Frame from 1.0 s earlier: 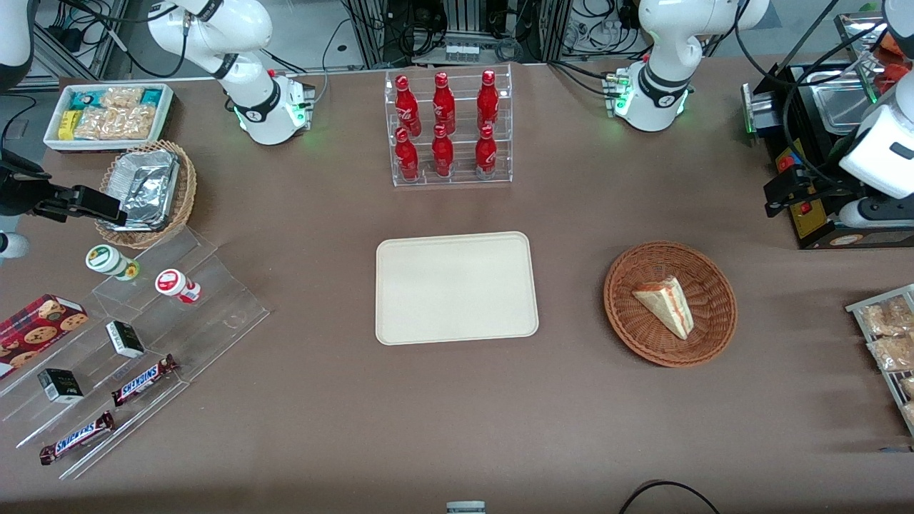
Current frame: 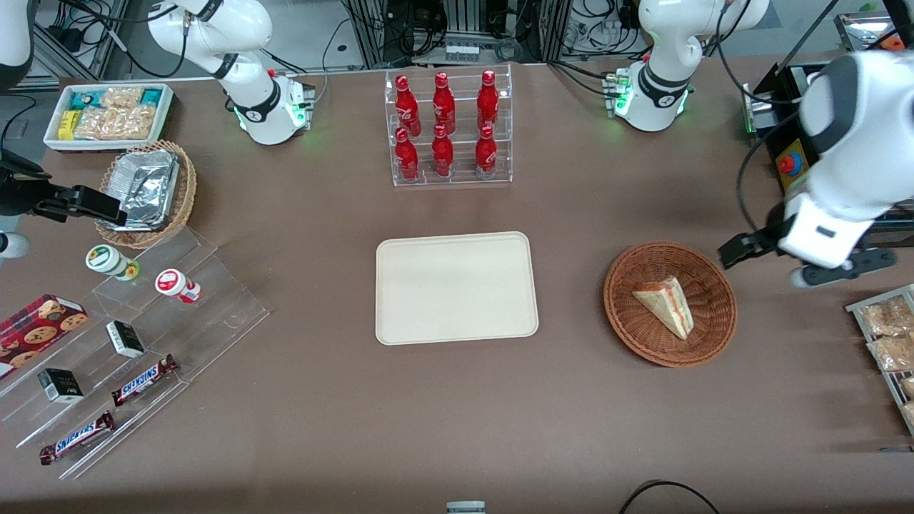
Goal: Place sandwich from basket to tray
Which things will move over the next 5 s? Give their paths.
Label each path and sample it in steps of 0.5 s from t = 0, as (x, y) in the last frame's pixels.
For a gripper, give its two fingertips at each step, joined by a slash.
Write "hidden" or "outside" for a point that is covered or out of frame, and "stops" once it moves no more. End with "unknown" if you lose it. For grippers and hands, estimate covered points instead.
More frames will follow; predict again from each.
triangular sandwich: (665, 306) (665, 306) (665, 306) (665, 306) (666, 305) (674, 303) (636, 287) (542, 288) (489, 295) (464, 299) (454, 293)
gripper: (723, 265)/(771, 252) (677, 286)/(712, 266) (667, 292)/(697, 272) (656, 300)/(684, 281) (661, 300)/(675, 291) (675, 294)/(683, 289) (633, 270)/(641, 267) (528, 258)/(536, 258) (476, 277)/(483, 277) (457, 285)/(463, 285) (452, 280)/(458, 280)

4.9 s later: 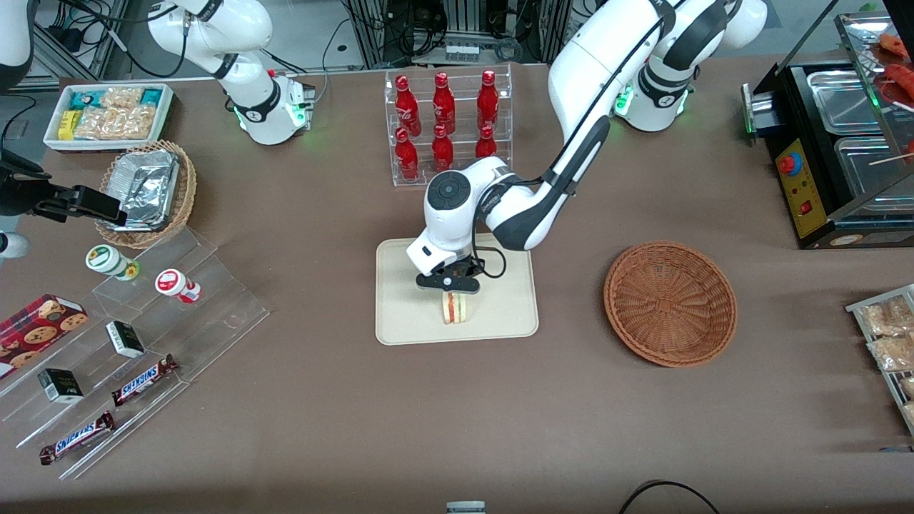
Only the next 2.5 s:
gripper: (452, 280)/(458, 280) (440, 281)/(467, 282) (459, 283)/(504, 279) (561, 279)/(612, 267) (682, 260)/(739, 253) (735, 232)/(793, 228)

